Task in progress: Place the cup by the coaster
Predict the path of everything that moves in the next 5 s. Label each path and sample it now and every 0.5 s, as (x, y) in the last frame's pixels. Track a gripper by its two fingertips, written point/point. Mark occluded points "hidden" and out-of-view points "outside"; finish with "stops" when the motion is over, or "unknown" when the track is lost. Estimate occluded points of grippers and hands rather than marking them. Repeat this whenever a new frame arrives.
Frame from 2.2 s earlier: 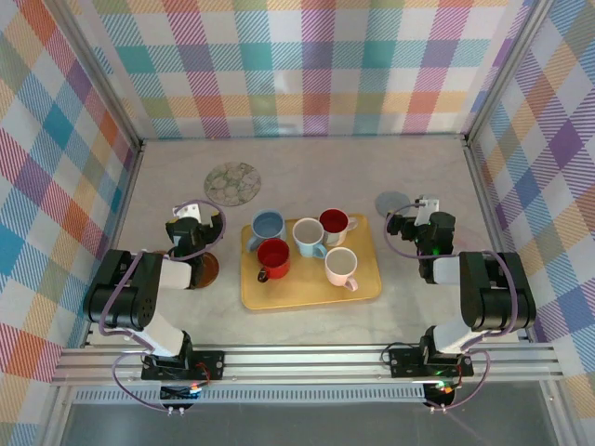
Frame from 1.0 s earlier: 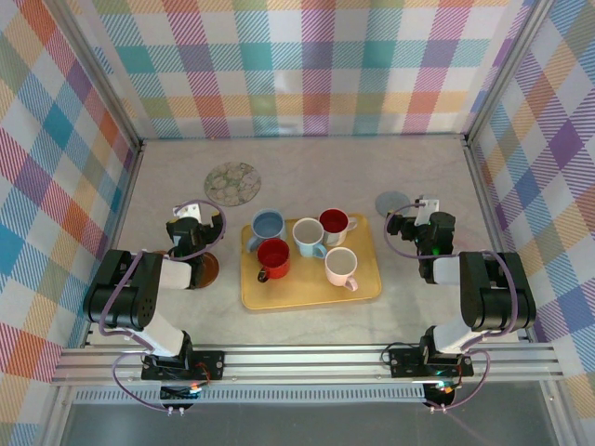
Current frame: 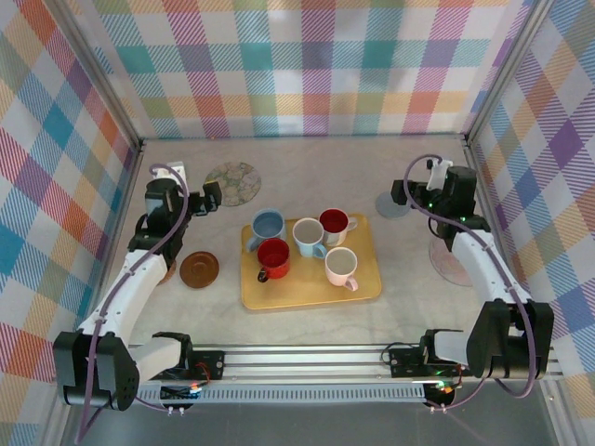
robot's left gripper: (178, 189)/(213, 184) (194, 222)/(221, 215) (211, 239)/(229, 232) (220, 214)/(236, 207) (223, 195)/(241, 188) (222, 195)/(241, 189) (222, 198)/(241, 192) (222, 201)/(242, 194) stops
robot's right gripper: (397, 184)/(427, 186) (387, 212)/(406, 218) (380, 226)/(397, 233) (364, 201)/(377, 207) (343, 192)/(356, 197) (341, 199)/(354, 204) (343, 207)/(357, 212) (345, 207)/(359, 212) (349, 204)/(359, 208) (351, 210)/(356, 211) (354, 214)/(358, 216)

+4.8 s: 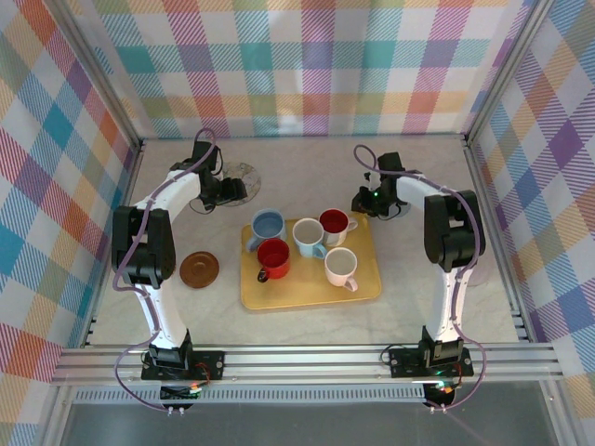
green floral coaster: (232, 184) (232, 184) (232, 184) (232, 184) (232, 184) (232, 184) (232, 184) (229, 184) (222, 184) (237, 186) (252, 187)
robot's left gripper: (223, 203)/(243, 196) (224, 203)/(245, 197) (224, 203)/(244, 197) (231, 178)/(252, 176) (242, 183)/(270, 185) (244, 188)/(265, 191) (250, 190)/(255, 190) (251, 190)/(251, 190) (249, 186)/(249, 186) (263, 184)/(264, 184) (277, 187)/(278, 187)
robot's right gripper: (352, 211)/(356, 212) (356, 217)/(360, 219) (362, 209)/(367, 210) (372, 201)/(385, 203) (367, 194)/(395, 198) (367, 194)/(394, 197) (361, 191)/(388, 195) (353, 192)/(379, 194) (348, 197)/(375, 200) (343, 192)/(369, 195) (343, 192)/(369, 195)

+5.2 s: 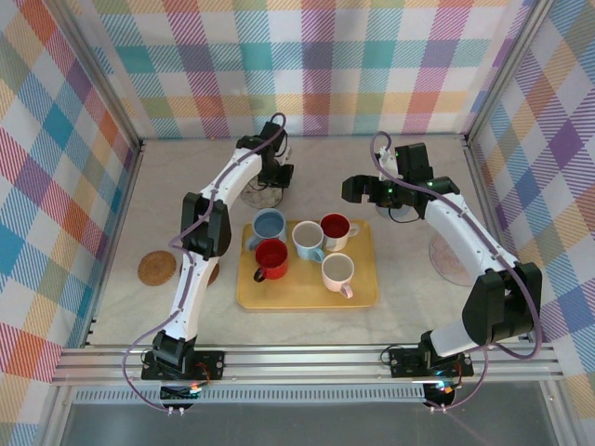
green floral coaster: (258, 187) (275, 186) (285, 186) (285, 186) (285, 186) (285, 186) (285, 186) (285, 186) (285, 186) (292, 187) (300, 186)
robot's left gripper: (285, 186)/(286, 186) (303, 186)/(303, 186) (299, 185)/(315, 184) (273, 155)/(301, 153) (227, 173)/(259, 171) (206, 192)/(239, 189) (199, 198)/(232, 196) (197, 199)/(230, 196) (196, 200)/(229, 197) (199, 201)/(231, 199) (202, 199)/(234, 196)
robot's right gripper: (343, 192)/(369, 196) (344, 193)/(370, 196) (341, 192)/(367, 196) (333, 177)/(359, 182) (314, 185)/(339, 187) (303, 193)/(327, 192) (293, 196)/(316, 192) (294, 195)/(313, 191) (304, 194)/(308, 193) (311, 192)/(311, 192) (327, 188)/(328, 188)

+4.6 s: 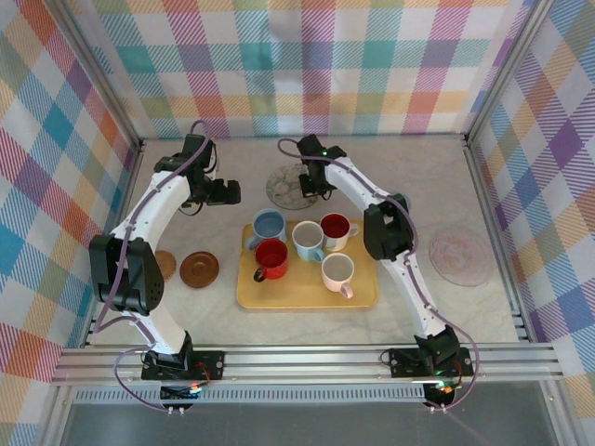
dark brown wooden coaster: (199, 269) (199, 269) (199, 269) (199, 269) (199, 269) (199, 269) (199, 269) (200, 267) (202, 262) (210, 246) (224, 216)
robot's left gripper: (199, 201)/(232, 198) (202, 199)/(234, 196) (201, 196)/(234, 193) (193, 190)/(227, 185) (186, 218)/(216, 212) (194, 259)/(210, 254) (201, 266)/(203, 266) (198, 268)/(198, 268) (199, 270)/(199, 270) (208, 247)/(209, 247) (223, 217)/(223, 216)
robot's right gripper: (316, 191)/(316, 191) (327, 188)/(328, 188) (322, 190)/(333, 189) (315, 172)/(339, 170) (319, 182)/(348, 178) (313, 216)/(337, 206) (305, 226)/(326, 211) (302, 226)/(324, 210) (303, 223)/(326, 208) (305, 220)/(329, 206) (307, 219)/(332, 205)

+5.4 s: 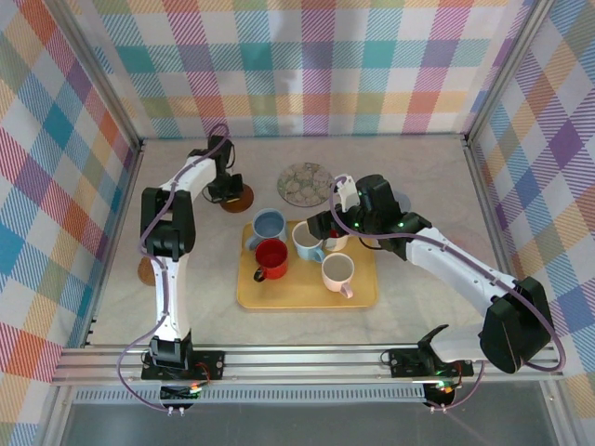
dark brown wooden coaster: (236, 198) (241, 195) stops
light brown woven coaster: (157, 268) (157, 268) (157, 268) (157, 268) (157, 268) (157, 268) (157, 268) (157, 268) (157, 264) (166, 246) (187, 217)
robot's left gripper: (236, 199)/(236, 199) (245, 193)/(245, 193) (245, 193)/(248, 192) (242, 187)/(249, 185) (221, 158)/(237, 154) (179, 201)/(197, 195) (151, 248)/(162, 241) (153, 261)/(154, 261) (157, 271)/(158, 270) (170, 247)/(170, 247) (190, 217)/(190, 216)
robot's right gripper: (309, 221)/(335, 208) (310, 221)/(336, 208) (310, 222)/(337, 210) (311, 220)/(337, 209) (319, 215)/(347, 199) (318, 225)/(342, 203) (308, 234)/(330, 213) (301, 241)/(323, 222) (303, 242)/(326, 222) (304, 238)/(327, 219) (304, 235)/(328, 217)

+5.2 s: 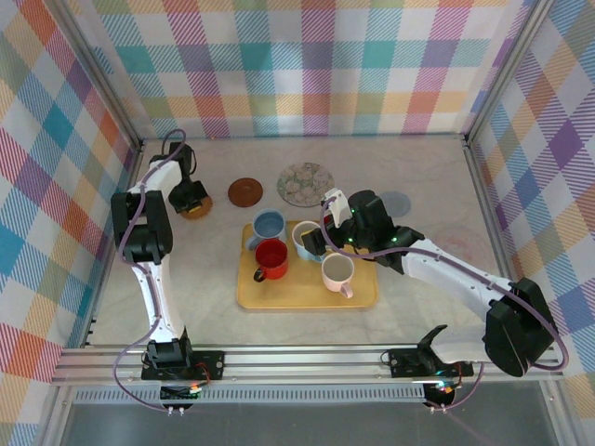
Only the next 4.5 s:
robot's left gripper: (196, 209)/(197, 209) (205, 201)/(205, 201) (204, 201)/(208, 199) (203, 194)/(214, 189) (207, 155)/(233, 146) (224, 168)/(255, 167) (245, 183)/(273, 191) (262, 192)/(288, 201) (272, 200)/(297, 209) (271, 200)/(296, 208)
robot's right gripper: (304, 236)/(328, 218) (304, 235)/(329, 217) (304, 235)/(329, 217) (306, 233)/(331, 216) (314, 219)/(341, 202) (341, 198)/(374, 189) (382, 201)/(404, 202) (400, 208)/(406, 209) (402, 203)/(402, 203) (394, 200)/(395, 200)

